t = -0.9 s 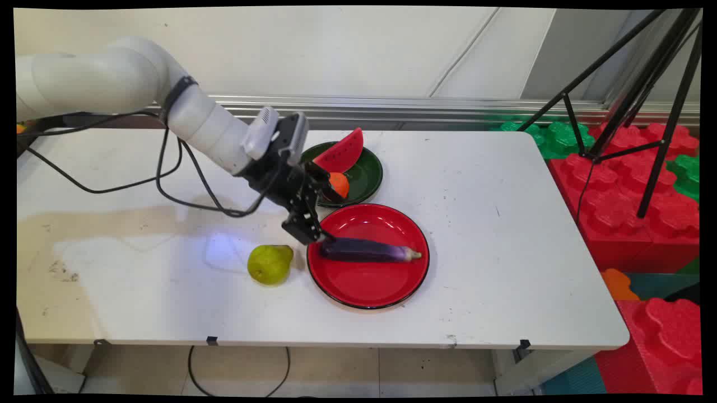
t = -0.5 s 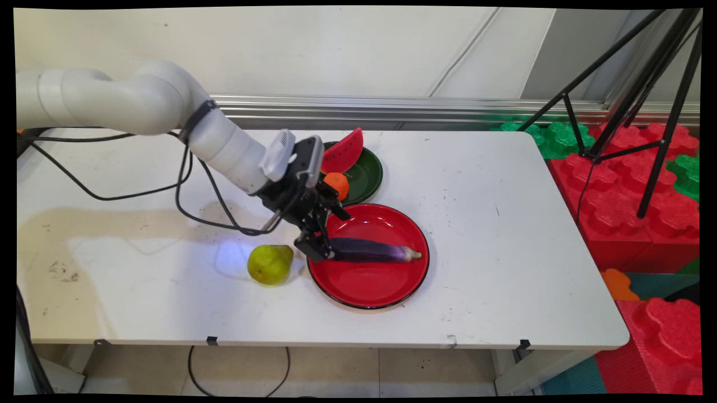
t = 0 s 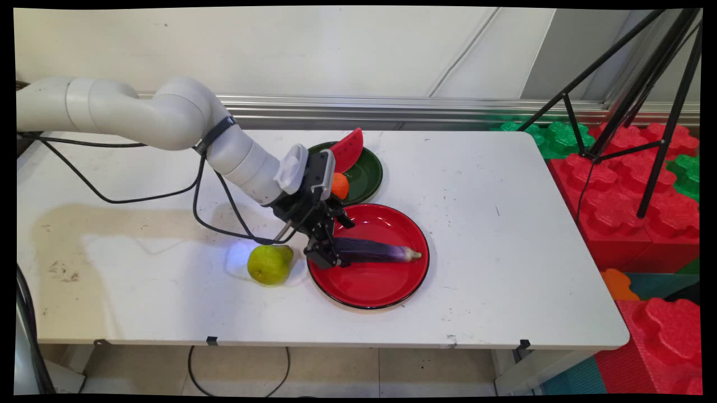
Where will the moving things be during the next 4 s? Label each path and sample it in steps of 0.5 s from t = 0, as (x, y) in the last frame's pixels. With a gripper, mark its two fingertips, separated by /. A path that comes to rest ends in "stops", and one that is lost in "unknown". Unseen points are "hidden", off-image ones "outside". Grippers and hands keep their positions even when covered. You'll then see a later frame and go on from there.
purple eggplant: (367, 251) (367, 251) (370, 248) (367, 239) (346, 228) (311, 218) (274, 215) (246, 223) (237, 228)
black robot gripper: (344, 265)/(353, 225) (346, 261)/(355, 233) (350, 256)/(357, 235) (345, 245)/(351, 228) (322, 235)/(328, 217) (287, 225)/(293, 207) (250, 222)/(257, 204) (223, 229)/(230, 212) (215, 235)/(223, 217)

